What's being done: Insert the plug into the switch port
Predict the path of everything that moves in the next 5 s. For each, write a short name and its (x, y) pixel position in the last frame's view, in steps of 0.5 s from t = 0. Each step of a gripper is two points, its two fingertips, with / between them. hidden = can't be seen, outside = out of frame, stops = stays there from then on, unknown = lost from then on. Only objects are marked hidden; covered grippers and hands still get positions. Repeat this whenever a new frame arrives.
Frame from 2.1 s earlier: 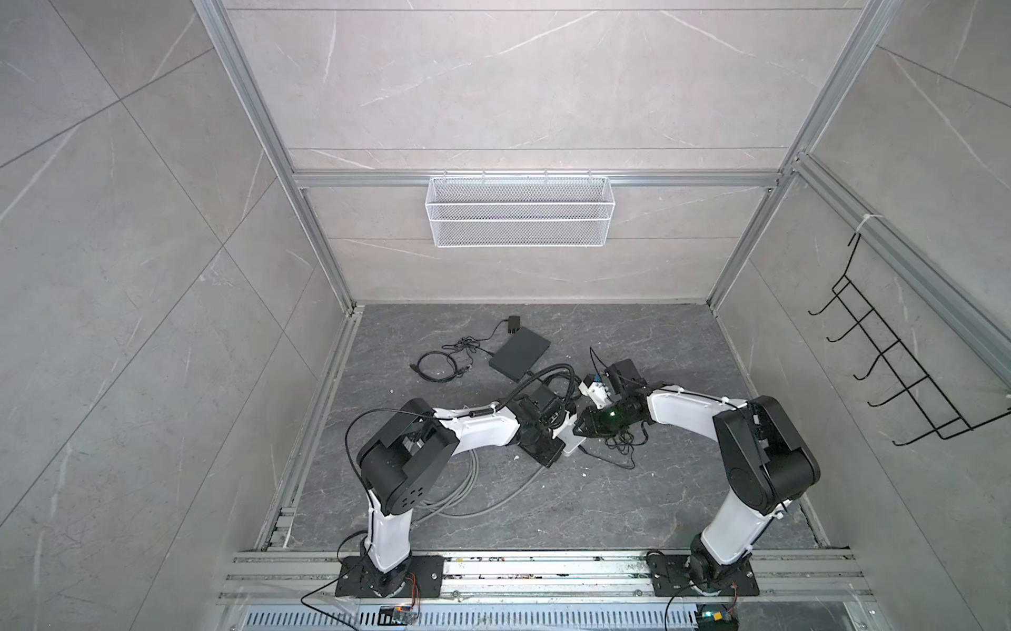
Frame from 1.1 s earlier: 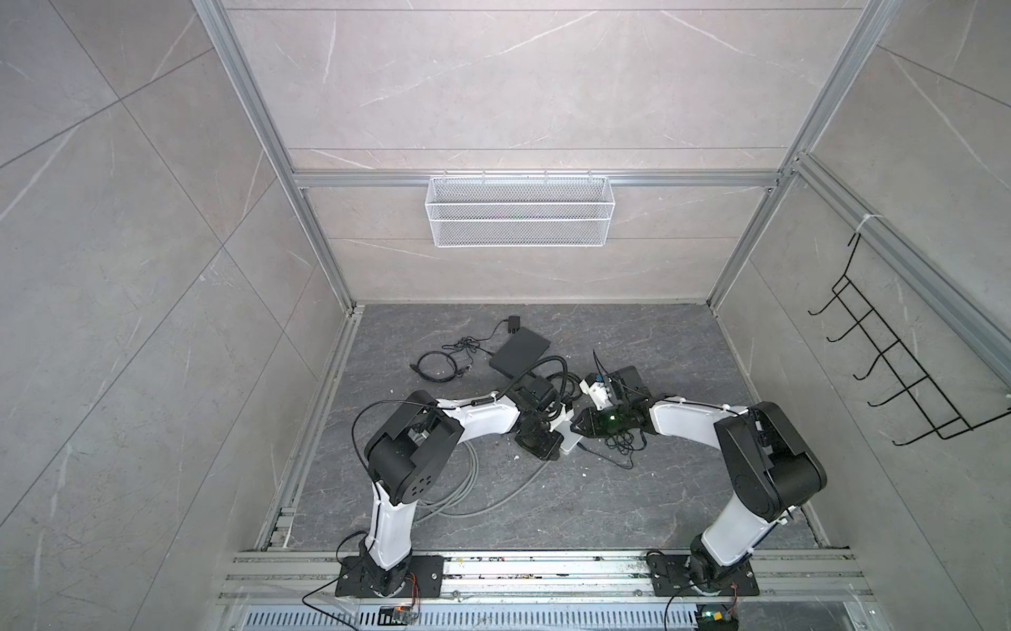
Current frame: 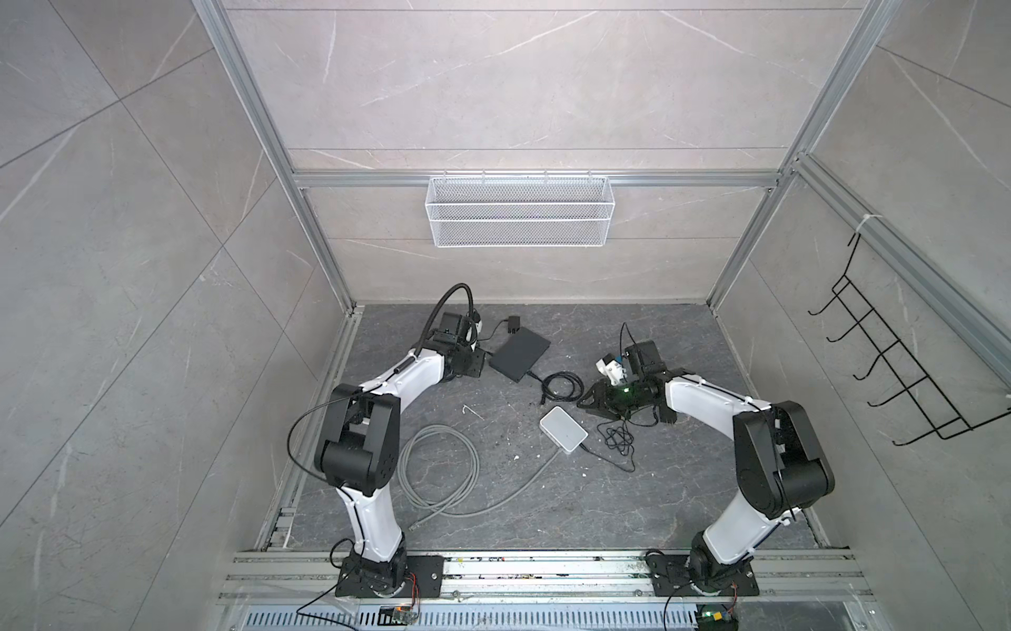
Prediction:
short black coiled cable with plug: (438, 366) (438, 366) (430, 374) (455, 391) (507, 410) (513, 420) (513, 420) (512, 425) (511, 428) stops
robot's left gripper: (468, 361)/(483, 364) (447, 370)/(461, 375) (451, 380)/(455, 381) (458, 372)/(461, 372) (528, 417)/(530, 418) (538, 419)/(539, 420) (537, 420)/(539, 422) (532, 421)/(539, 426) (530, 426)/(542, 434) (538, 426)/(548, 434) (543, 433)/(545, 435)
robot's right gripper: (578, 405)/(586, 410) (577, 408)/(586, 413) (578, 411)/(586, 416) (577, 411)/(585, 415) (556, 402)/(562, 405) (548, 405)/(555, 409) (546, 401)/(552, 405) (549, 409)/(550, 410) (553, 420)/(554, 422) stops

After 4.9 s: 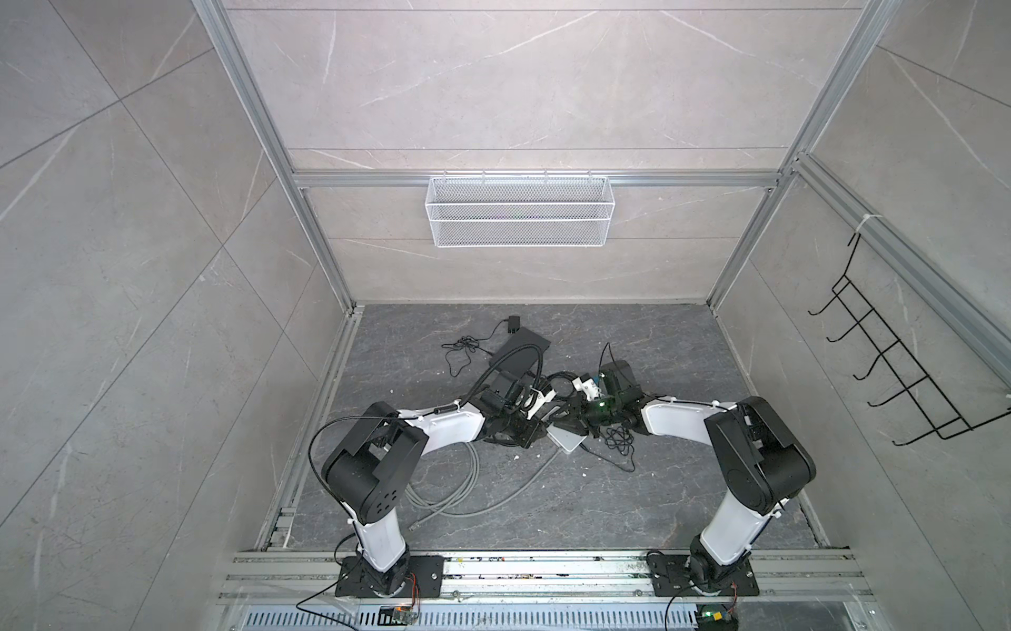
short black coiled cable with plug: (509, 434) (512, 437) (517, 439) (518, 434) (520, 435) (519, 435) (511, 448) (508, 456) (512, 449) stops
robot's left gripper: (542, 431)/(545, 433) (546, 438)/(547, 440) (548, 442)/(549, 443) (543, 430)/(544, 432) (540, 432)/(541, 433) (538, 429)/(540, 431) (519, 409)/(526, 417) (526, 411)/(531, 422) (509, 408)/(519, 424) (537, 423)/(543, 440) (532, 418)/(539, 435)
robot's right gripper: (550, 418)/(554, 423) (557, 413)/(564, 418) (559, 426)/(565, 427) (555, 432)/(558, 418) (550, 424)/(551, 408) (546, 425)/(546, 421) (537, 424)/(537, 420) (540, 447)/(541, 446) (546, 440)/(547, 440) stops

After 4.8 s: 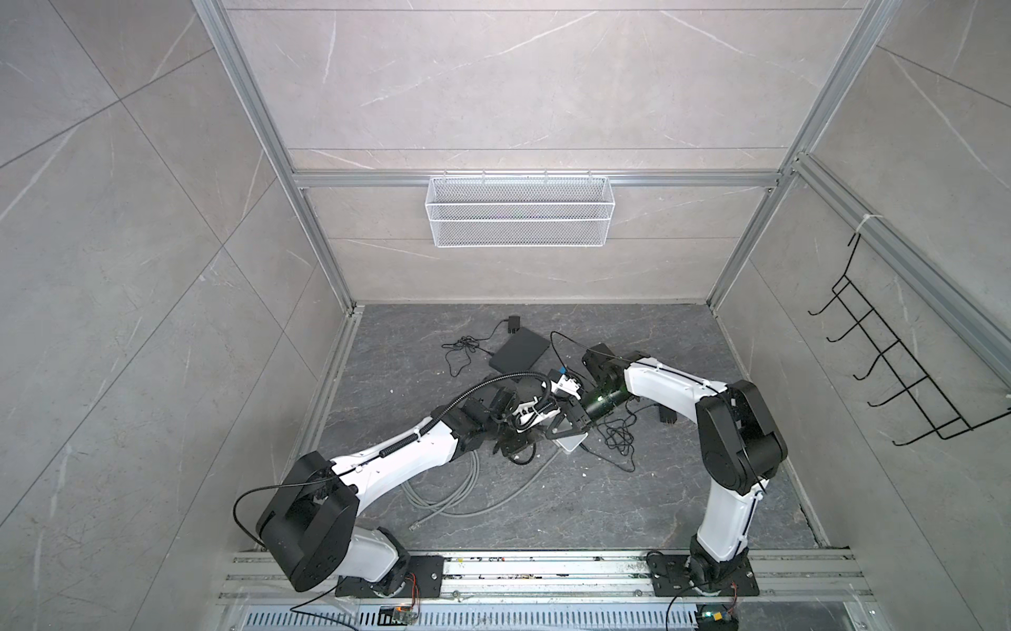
short black coiled cable with plug: (518, 446) (517, 445) (507, 457) (510, 461) (510, 465) stops
robot's left gripper: (532, 420)/(539, 437) (536, 424)/(538, 431) (527, 430)/(529, 434) (527, 432)/(528, 435) (527, 435)/(529, 438) stops
robot's right gripper: (548, 437)/(549, 437) (546, 437)/(547, 437) (554, 418)/(556, 420) (541, 419)/(544, 421) (535, 422)/(537, 423) (538, 432)/(539, 432) (537, 430)/(538, 431) (538, 429)/(540, 431) (564, 404)/(572, 405) (560, 419)/(570, 417) (559, 419)/(568, 417)

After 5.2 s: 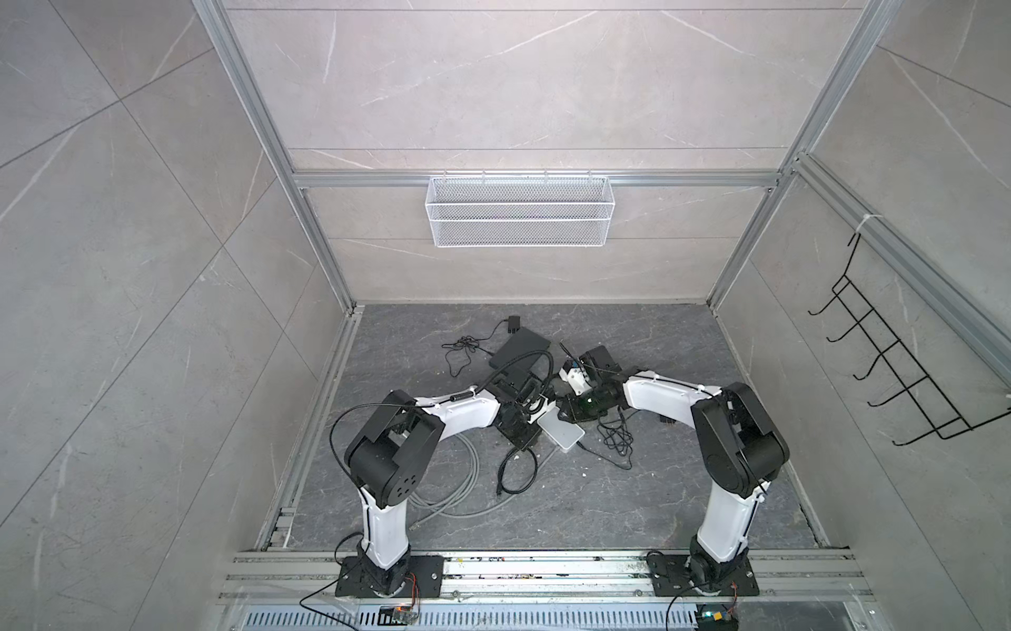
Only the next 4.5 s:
robot's left gripper: (530, 440)/(532, 442) (529, 440)/(532, 442) (527, 437)/(529, 439) (529, 438)/(531, 440) (528, 436)/(531, 439) (529, 435)/(531, 438) (530, 434)/(532, 436) (533, 426)/(538, 432) (514, 400)/(536, 421) (435, 373)/(473, 379)
robot's right gripper: (560, 418)/(568, 417) (560, 418)/(567, 417) (559, 417)/(567, 416) (559, 417)/(566, 417) (556, 417)/(562, 417) (555, 417)/(561, 417) (553, 417)/(558, 416) (558, 418)/(564, 418) (568, 412)/(575, 413) (602, 390)/(634, 392)

